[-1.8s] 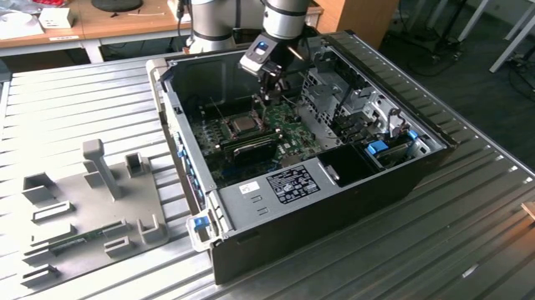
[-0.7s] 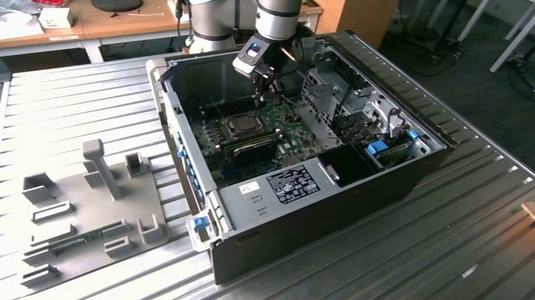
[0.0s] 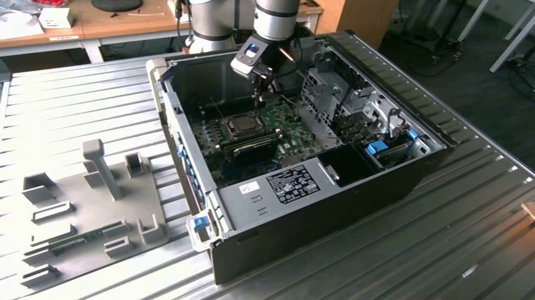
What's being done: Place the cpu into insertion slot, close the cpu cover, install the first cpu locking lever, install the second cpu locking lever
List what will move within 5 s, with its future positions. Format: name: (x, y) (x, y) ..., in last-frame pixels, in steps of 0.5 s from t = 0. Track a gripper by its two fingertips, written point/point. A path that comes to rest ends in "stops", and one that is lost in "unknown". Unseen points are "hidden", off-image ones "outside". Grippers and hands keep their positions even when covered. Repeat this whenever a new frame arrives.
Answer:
gripper: (261, 106)/(261, 106) (259, 107)/(259, 107) (257, 109)/(257, 109) (253, 111)/(253, 110) (250, 113)/(250, 113) (248, 115)/(248, 115) stops

